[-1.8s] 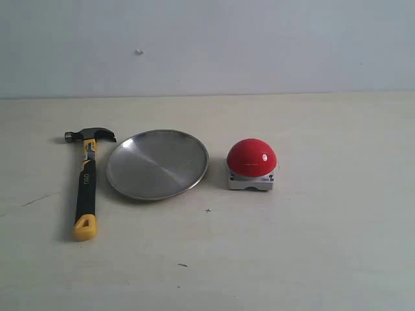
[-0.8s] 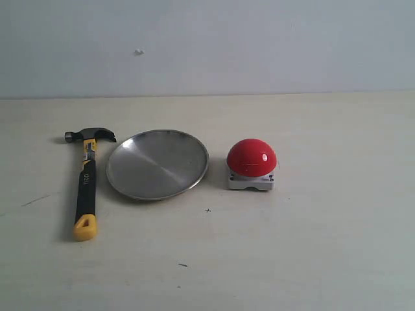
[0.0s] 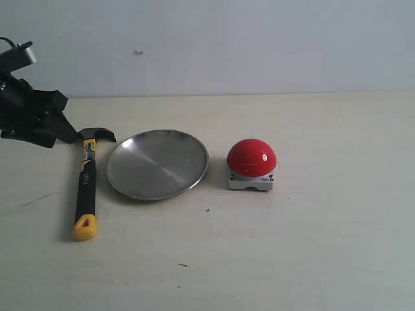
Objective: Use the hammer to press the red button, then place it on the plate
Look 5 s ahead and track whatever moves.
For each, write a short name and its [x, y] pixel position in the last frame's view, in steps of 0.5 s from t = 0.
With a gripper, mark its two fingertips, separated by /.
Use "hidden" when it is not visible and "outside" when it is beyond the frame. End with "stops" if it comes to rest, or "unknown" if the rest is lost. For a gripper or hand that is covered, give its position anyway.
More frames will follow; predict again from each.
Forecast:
robot's left gripper: [55, 144]/[77, 139] [44, 138]/[70, 132] [55, 146]/[81, 140] [61, 136]/[86, 129] [62, 137]/[92, 127] [72, 146]/[103, 136] [60, 147]/[93, 139] [59, 150]/[92, 141] [58, 151]/[92, 143] [58, 152]/[91, 143] [63, 155]/[95, 147]

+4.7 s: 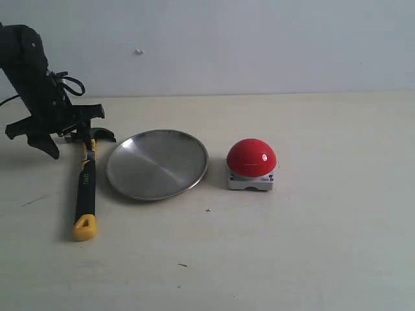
robot's left gripper: [60, 157]/[93, 149] [63, 155]/[95, 147] [60, 162]/[93, 154] [64, 160]/[97, 151] [70, 158]/[102, 148] [68, 157]/[100, 147] [66, 155]/[98, 146] [68, 159]/[99, 150] [70, 156]/[101, 147] [70, 160]/[101, 152] [68, 159]/[99, 151]

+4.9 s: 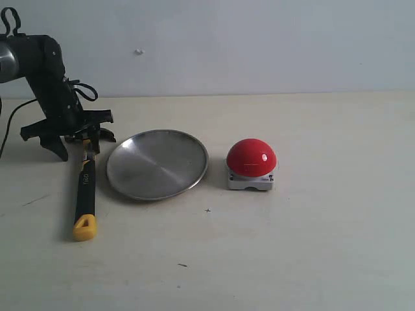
robot's left gripper: [68, 159]/[99, 152] [69, 159]/[100, 152] [73, 158]/[105, 152] [80, 151]/[103, 146] [81, 155]/[105, 150] [81, 155]/[105, 150] [78, 155]/[101, 150] [83, 153]/[98, 150] stops

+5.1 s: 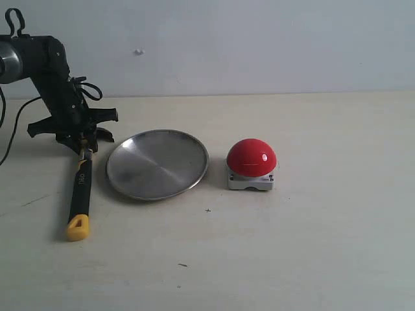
black and yellow claw hammer: [83, 181] [78, 184] [88, 182] [90, 182] [91, 181] [97, 174] [96, 163] [121, 152] [160, 141] [163, 139] [162, 156]
robot's left gripper: [83, 153]/[98, 150] [82, 155]/[97, 152] [96, 148]/[110, 143] [97, 147]/[111, 143] [97, 146]/[111, 142] [103, 136]/[116, 132] [97, 122]/[111, 117] [112, 110]/[122, 102] [137, 103]/[142, 92] [137, 104]/[141, 94] [135, 116]/[140, 106]

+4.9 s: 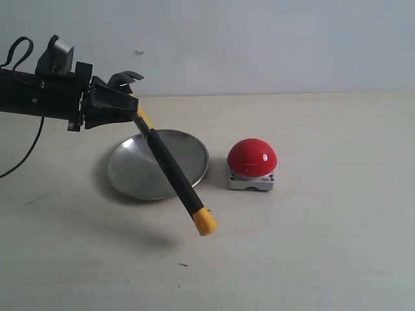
black and yellow claw hammer: [161, 154] [163, 165] [163, 163] [163, 165] [163, 167] [165, 172] [167, 176] [167, 178] stops
robot's left gripper: [136, 115]/[140, 105] [136, 125]/[141, 115] [136, 123]/[141, 114] [136, 126]/[141, 117] [136, 128]/[141, 119] [136, 135]/[141, 126] [137, 138]/[141, 127] stops
robot's right gripper: outside outside outside outside outside [329, 160]/[334, 160] [308, 157]/[309, 157] [216, 172]/[234, 166] [198, 195]/[224, 187] [182, 205]/[211, 190] [169, 218]/[199, 199]

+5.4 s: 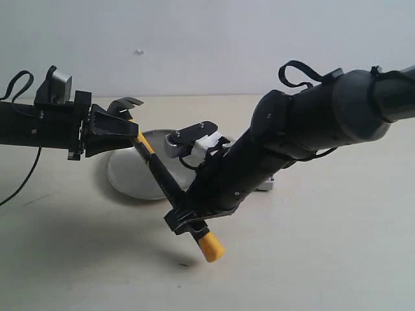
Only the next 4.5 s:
black and yellow claw hammer: [166, 179] [166, 179] [167, 180] [166, 177] [164, 166] [180, 148] [209, 127] [263, 129] [314, 142] [329, 157]
robot's left gripper: [137, 140]/[141, 130] [137, 140]/[141, 130] [136, 142]/[141, 132] [136, 141]/[141, 129] [131, 157]/[142, 138] [128, 166]/[138, 150] [99, 157]/[104, 146] [88, 136]/[88, 136] [21, 149]/[21, 149] outside
robot's right gripper: [173, 230]/[202, 211] [171, 236]/[199, 217] [177, 236]/[187, 228] [173, 232]/[184, 224] [168, 212]/[180, 205] [170, 186]/[183, 181] [205, 176]/[218, 170] [270, 182]/[285, 176] [303, 204]/[318, 197] [322, 221]/[338, 214]

